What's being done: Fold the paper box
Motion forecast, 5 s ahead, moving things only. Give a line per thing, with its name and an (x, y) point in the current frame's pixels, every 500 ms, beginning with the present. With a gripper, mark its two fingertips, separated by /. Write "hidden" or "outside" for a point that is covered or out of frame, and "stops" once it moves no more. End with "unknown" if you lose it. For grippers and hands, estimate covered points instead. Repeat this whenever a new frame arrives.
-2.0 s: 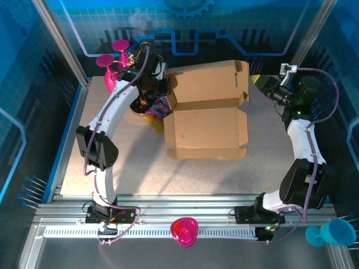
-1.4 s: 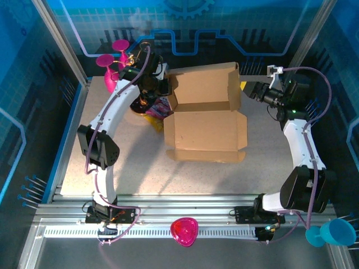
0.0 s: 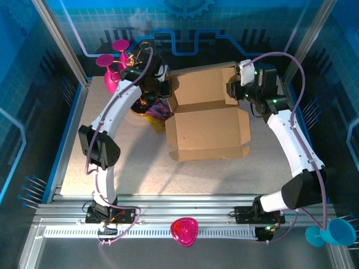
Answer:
brown cardboard box: (206, 112) (207, 112) (209, 111) (210, 114) (210, 117) (211, 120) (217, 123) (219, 126) (219, 127) stops
robot's left gripper: (170, 95)/(170, 95) (169, 96)/(169, 96) (170, 97)/(171, 97) (174, 99)/(174, 99) (172, 99)/(173, 99) (176, 101)/(177, 101) (179, 107)/(187, 106) (176, 112)/(188, 111) (183, 113)/(193, 112) (186, 114)/(192, 113) (188, 115)/(189, 115)
robot's right gripper: (228, 85)/(237, 82) (235, 82)/(236, 82) (237, 81)/(238, 81) (242, 84)/(242, 84) (242, 87)/(242, 87) (244, 92)/(244, 92) (246, 96)/(247, 96) (248, 98)/(249, 98) (247, 100)/(247, 100) stops

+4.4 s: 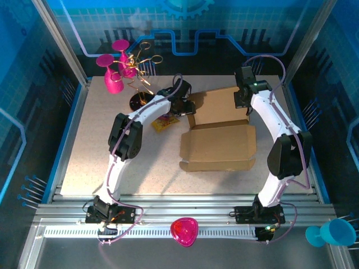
brown cardboard box: (219, 128) (219, 129) (220, 129) (223, 128) (224, 129) (225, 127) (221, 124) (216, 122) (209, 121) (205, 121) (205, 120)
robot's left gripper: (185, 114)/(192, 112) (188, 115)/(189, 115) (182, 112)/(193, 111) (178, 118)/(189, 111) (194, 161)/(202, 147) (199, 147)/(199, 147) (188, 130)/(188, 130) (181, 112)/(181, 112) (179, 101)/(179, 101) (184, 94)/(184, 94) (186, 93)/(186, 93)
robot's right gripper: (247, 102)/(247, 102) (247, 102)/(247, 102) (247, 105)/(247, 105) (260, 113)/(261, 113) (262, 124)/(262, 124) (260, 130)/(260, 130) (245, 121)/(259, 132) (239, 90)/(249, 98) (225, 86)/(235, 81) (215, 93)/(225, 82) (218, 87)/(220, 85)

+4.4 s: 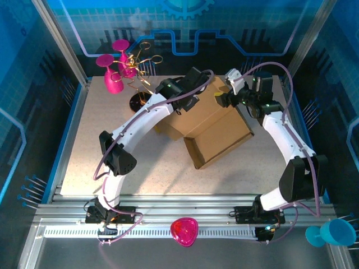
robot's left gripper: (183, 95)/(183, 95) (186, 93)/(186, 93) (180, 83)/(194, 94) (130, 110)/(140, 104) (147, 129)/(153, 121) (160, 117)/(168, 114) (166, 115)/(174, 113) (158, 112)/(168, 110) (166, 109)/(170, 108) (170, 110)/(170, 110) (174, 105)/(174, 105)
robot's right gripper: (215, 94)/(226, 83) (217, 88)/(222, 83) (222, 91)/(222, 90) (234, 98)/(235, 98) (233, 99)/(234, 99) (233, 100)/(233, 100) (231, 101)/(232, 101) (231, 101)/(231, 101) (231, 101)/(231, 101) (231, 100)/(231, 100) (231, 102)/(236, 102)

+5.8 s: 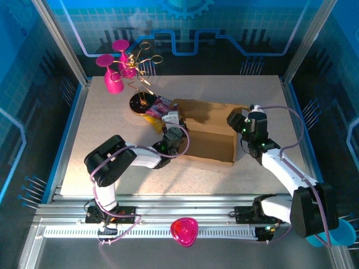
robot's left gripper: (179, 117)/(179, 117) (180, 121)/(180, 121) (180, 122)/(180, 122) (179, 122)/(179, 122) (179, 122)/(179, 122) (179, 122)/(179, 122) (171, 125)/(180, 125) (151, 129)/(158, 124) (153, 132)/(161, 125) (167, 139)/(176, 132) (173, 141)/(179, 136)
robot's right gripper: (231, 115)/(240, 119) (230, 125)/(239, 132) (231, 135)/(239, 143) (231, 127)/(235, 138) (222, 106)/(223, 120) (220, 111)/(220, 116) (220, 112)/(220, 112) (220, 113)/(220, 114) (219, 130)/(219, 130) (220, 139)/(220, 139) (222, 141)/(222, 141)

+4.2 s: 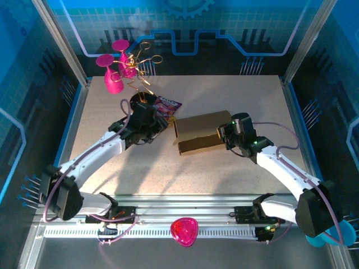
brown cardboard box: (205, 133) (205, 134) (206, 135) (206, 135) (206, 134) (203, 132) (202, 137) (201, 138) (200, 138) (199, 134) (197, 138)
robot's left gripper: (156, 134)/(165, 126) (170, 139)/(178, 133) (174, 141)/(179, 138) (176, 143)/(180, 140) (178, 141)/(178, 141) (176, 143)/(176, 143) (169, 143)/(169, 143) (168, 144)/(168, 144) (167, 143)/(167, 143) (164, 130)/(172, 126) (164, 145)/(169, 142)
robot's right gripper: (219, 131)/(219, 131) (220, 139)/(220, 139) (222, 141)/(222, 141) (222, 142)/(222, 142) (223, 142)/(223, 142) (224, 106)/(237, 115) (232, 100)/(245, 109) (222, 116)/(231, 125) (219, 129)/(226, 137) (220, 129)/(225, 133) (222, 130)/(225, 133)

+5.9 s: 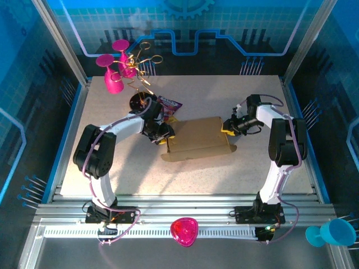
brown cardboard box: (197, 139) (196, 141) (195, 143) (194, 145) (189, 140) (190, 139) (191, 139) (192, 140) (193, 140) (183, 138) (173, 136)
robot's left gripper: (166, 141)/(173, 137) (167, 142)/(169, 141) (163, 147)/(164, 147) (163, 147)/(163, 147) (155, 144)/(162, 138) (141, 139)/(146, 127) (152, 147)/(156, 133) (166, 147)/(167, 132) (170, 143)/(170, 134) (162, 148)/(162, 138) (149, 153)/(148, 144)
robot's right gripper: (222, 131)/(224, 133) (219, 128)/(225, 133) (218, 125)/(226, 131) (209, 137)/(216, 144) (209, 131)/(212, 138) (211, 130)/(214, 139) (213, 131)/(216, 141) (215, 132)/(217, 142) (216, 133)/(217, 143) (219, 123)/(223, 140) (228, 115)/(234, 118)

